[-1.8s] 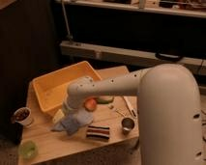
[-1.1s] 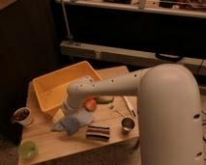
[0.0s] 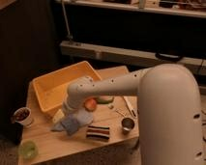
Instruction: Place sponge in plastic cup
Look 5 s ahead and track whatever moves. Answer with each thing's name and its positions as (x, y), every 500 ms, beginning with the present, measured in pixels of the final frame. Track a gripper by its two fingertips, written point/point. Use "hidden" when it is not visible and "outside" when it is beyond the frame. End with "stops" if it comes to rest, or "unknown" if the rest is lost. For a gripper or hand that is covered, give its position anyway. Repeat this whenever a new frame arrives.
blue-gray sponge: (70, 125) (70, 125) (70, 125) (70, 125) (70, 126) (69, 128) (68, 129) (68, 128) (69, 128) (70, 126) (73, 125)
robot's right gripper: (55, 122)/(74, 112) (56, 121)/(74, 111) (58, 123)/(76, 110) (53, 127)/(71, 114) (57, 125)/(67, 118) (61, 123)/(62, 122) (62, 121)/(64, 120) (58, 123)/(71, 117) (56, 124)/(75, 115) stops

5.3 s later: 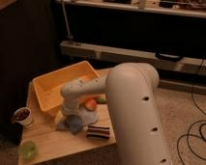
blue-gray sponge: (74, 124) (75, 123) (76, 124) (77, 125) (78, 126) (79, 125) (80, 125) (81, 120) (79, 114) (76, 113) (75, 117)
light gray cloth: (79, 119) (80, 119) (81, 119) (81, 119) (81, 119) (83, 118) (82, 117) (82, 113) (79, 108) (76, 108) (76, 111)
red apple: (90, 105) (90, 105) (90, 105) (90, 105) (91, 104) (91, 103) (91, 104) (93, 103) (100, 105) (104, 108) (103, 108)
robot's right gripper: (57, 123)/(75, 115) (58, 122)/(76, 114) (60, 124)/(79, 115) (64, 126)/(84, 116) (65, 129)/(84, 119) (71, 125)/(79, 121) (75, 123)/(76, 122) (73, 119)/(75, 118) (75, 109)/(77, 109) (62, 115)/(75, 109) (61, 117)/(81, 108)

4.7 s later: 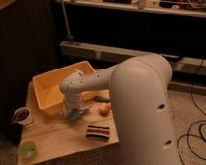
blue-gray sponge: (75, 114) (74, 118) (74, 123) (74, 123) (74, 123) (74, 124) (73, 124) (73, 124) (70, 122) (66, 119) (59, 118)
light gray cloth: (75, 109) (76, 113) (78, 117) (78, 117) (78, 118) (77, 118) (76, 118) (75, 118) stops
red apple: (105, 109) (102, 107) (99, 106) stops
robot's right gripper: (62, 115)/(79, 107) (63, 119)/(82, 110) (62, 124)/(81, 113) (61, 126)/(81, 116) (61, 125)/(82, 116) (62, 126)/(81, 118) (68, 124)/(75, 121) (68, 124)/(74, 121) (72, 121)/(78, 118) (76, 117)/(77, 117) (62, 116)/(63, 115)

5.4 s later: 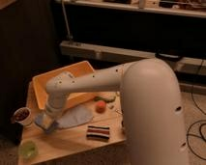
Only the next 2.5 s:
blue-gray sponge: (46, 123) (41, 128) (31, 134) (24, 136) (23, 138) (22, 141)
robot's right gripper: (51, 121)/(52, 120) (46, 125)/(47, 124) (37, 132)/(38, 131) (29, 134)/(30, 132) (28, 135)/(29, 134) (27, 138)/(28, 137)

